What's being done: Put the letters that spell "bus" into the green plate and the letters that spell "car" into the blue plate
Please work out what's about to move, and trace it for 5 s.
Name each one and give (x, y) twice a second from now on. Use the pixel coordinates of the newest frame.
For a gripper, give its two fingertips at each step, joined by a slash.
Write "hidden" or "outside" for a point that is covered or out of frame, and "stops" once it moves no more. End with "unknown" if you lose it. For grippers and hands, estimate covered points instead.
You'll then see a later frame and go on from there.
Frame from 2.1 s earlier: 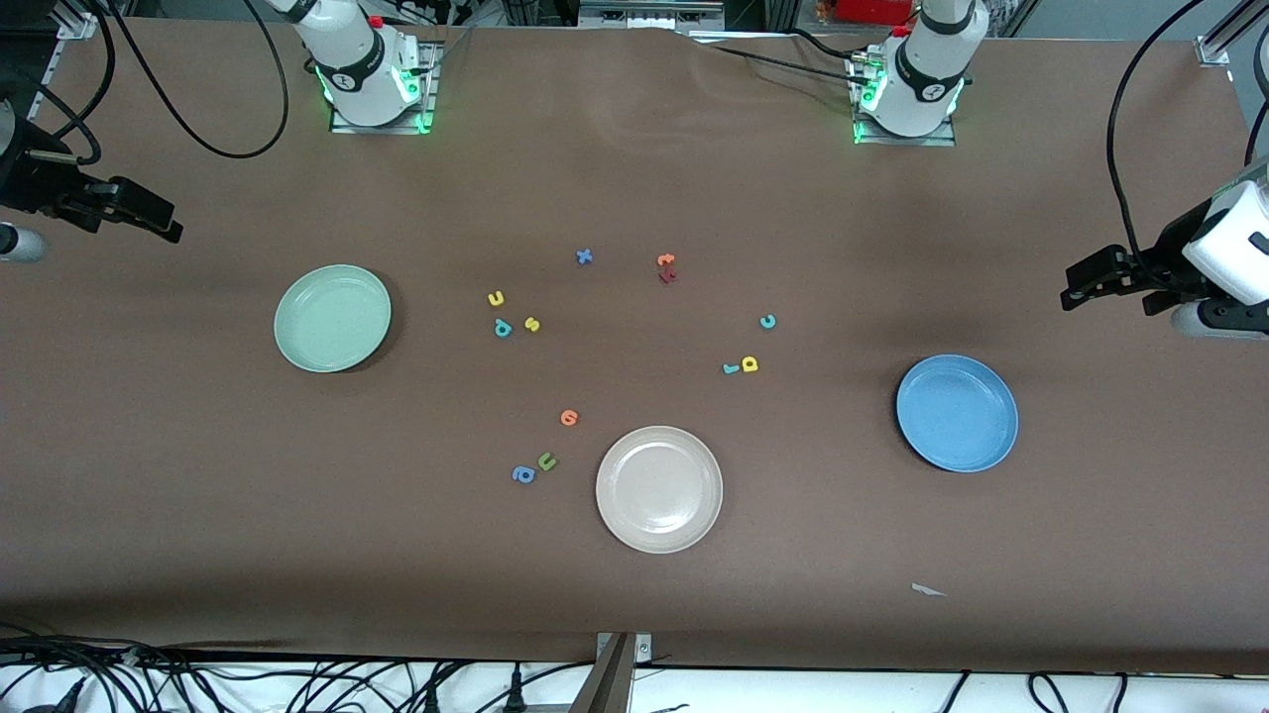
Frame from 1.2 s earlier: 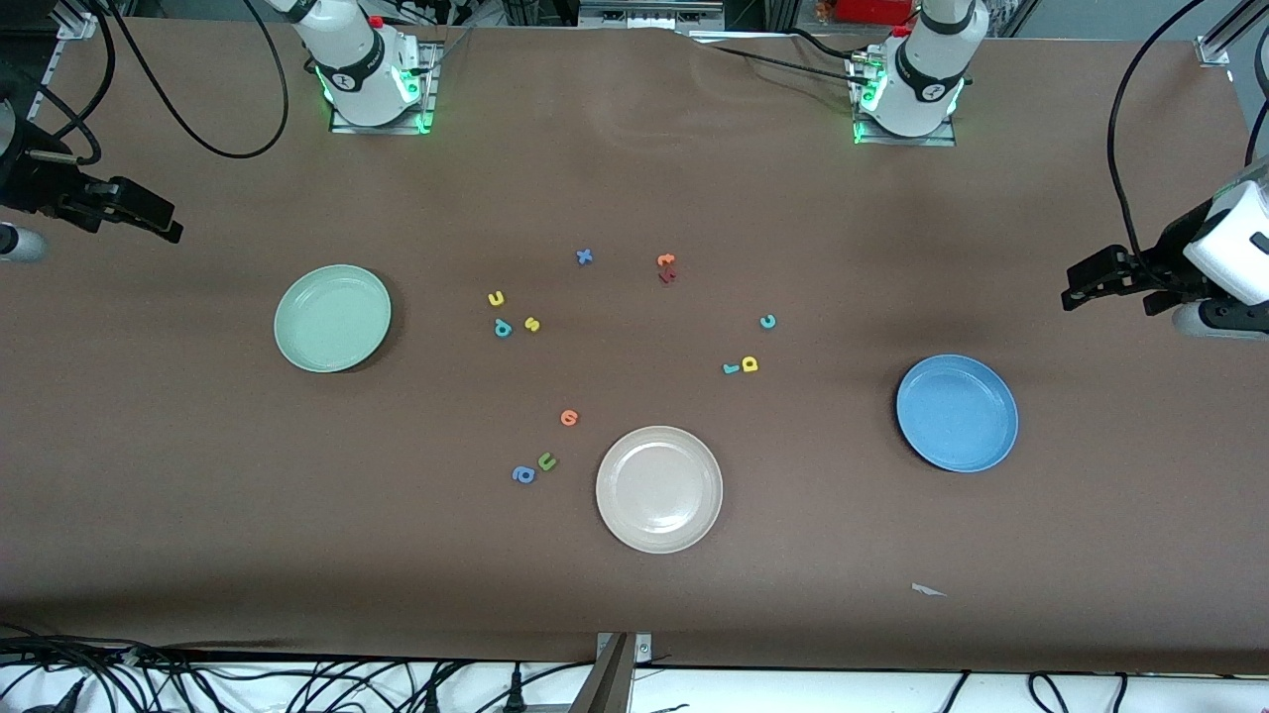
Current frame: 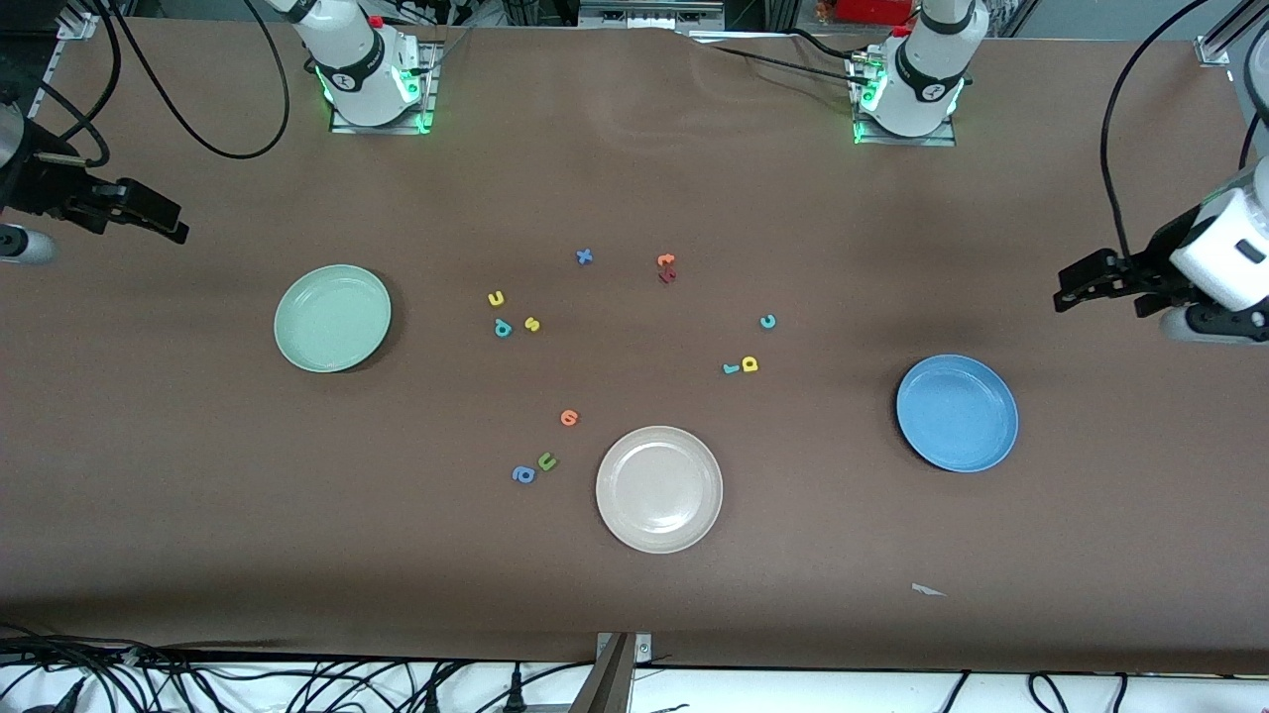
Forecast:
robot's left gripper: (1056, 305)/(1131, 309) (898, 352)/(962, 352) (770, 327)/(825, 325) (739, 319)/(789, 319) (744, 322)/(785, 324) (754, 324)/(774, 325) (757, 324)/(772, 325) (803, 352)/(820, 353) (920, 406)/(937, 408) (919, 420)/(961, 431) (816, 417)/(861, 391)
robot's right gripper: (111, 228)/(185, 237) (256, 275)/(325, 280) (399, 293)/(455, 313) (459, 297)/(503, 323) (476, 311)/(516, 338) (490, 317)/(518, 339) (497, 323)/(515, 337) (494, 328)/(508, 339) (396, 327)/(414, 336) (324, 314)/(343, 321) (295, 309)/(336, 323)

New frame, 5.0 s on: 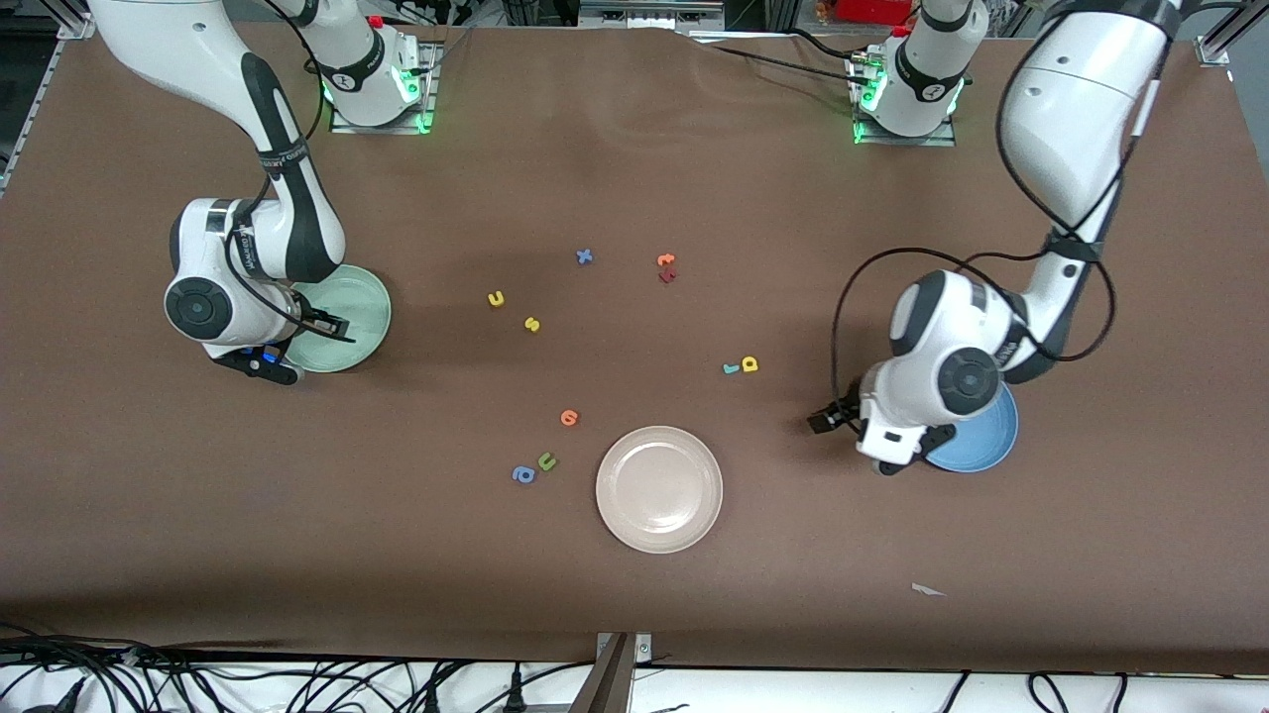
yellow letter u: (496, 299) (496, 299) (496, 299) (496, 299) hidden hidden hidden hidden hidden hidden (337, 313)
robot's left gripper: (821, 418)/(866, 393) (769, 417)/(793, 372) (748, 398)/(761, 351) (746, 377)/(757, 333) (747, 382)/(755, 339) (744, 382)/(749, 351) (745, 378)/(748, 363) (784, 388)/(792, 374) (891, 411)/(907, 402) (947, 409)/(973, 409) (839, 405)/(890, 393)
robot's right gripper: (296, 310)/(334, 323) (349, 302)/(398, 327) (434, 293)/(473, 326) (468, 286)/(496, 313) (479, 285)/(501, 308) (487, 289)/(503, 307) (492, 292)/(502, 302) (434, 293)/(445, 302) (331, 292)/(351, 302) (368, 286)/(410, 311) (471, 295)/(507, 314)

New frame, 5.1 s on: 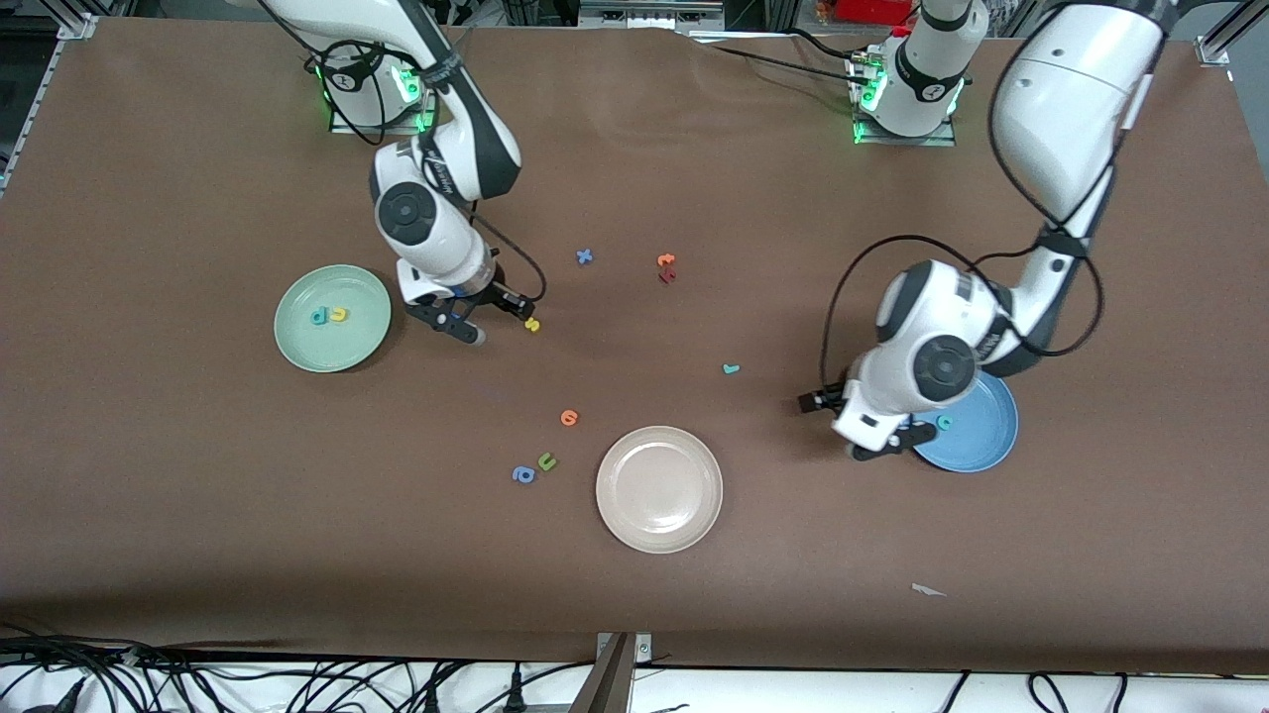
yellow letter s: (531, 323) (531, 323) (530, 324) (529, 325) hidden hidden (355, 335) stops
teal letter r: (730, 368) hidden hidden hidden hidden hidden hidden hidden hidden hidden (981, 424)
robot's left gripper: (811, 401)/(861, 387) (717, 373)/(764, 359) (709, 369)/(748, 358) (717, 369)/(740, 362) (721, 368)/(736, 364) (723, 370)/(737, 365) (790, 384)/(806, 381) (912, 407)/(930, 407) (931, 415)/(974, 419) (951, 415)/(1011, 417) (1027, 374)/(1093, 384)
robot's right gripper: (490, 299)/(522, 315) (513, 310)/(541, 322) (517, 315)/(543, 326) (522, 321)/(538, 328) (507, 328)/(520, 333) (406, 329)/(421, 332) (329, 317)/(358, 323) (316, 321)/(369, 328) (278, 315)/(340, 318) (182, 269)/(253, 267) (116, 234)/(194, 235)

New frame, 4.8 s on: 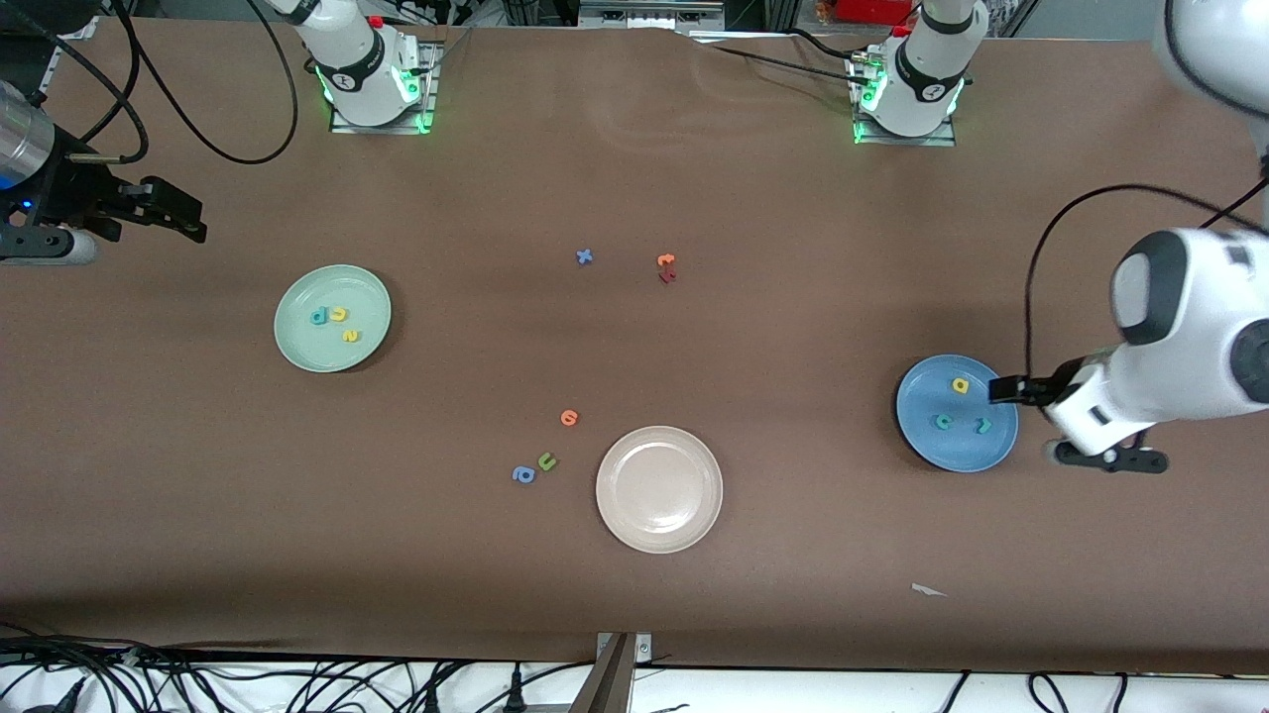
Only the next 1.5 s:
robot's left gripper: (996, 395)/(1059, 401) (1055, 330)/(1133, 336) (1073, 290)/(1155, 297) (1077, 284)/(1159, 292)
robot's right gripper: (123, 235)/(200, 236) (90, 227)/(167, 232) stops

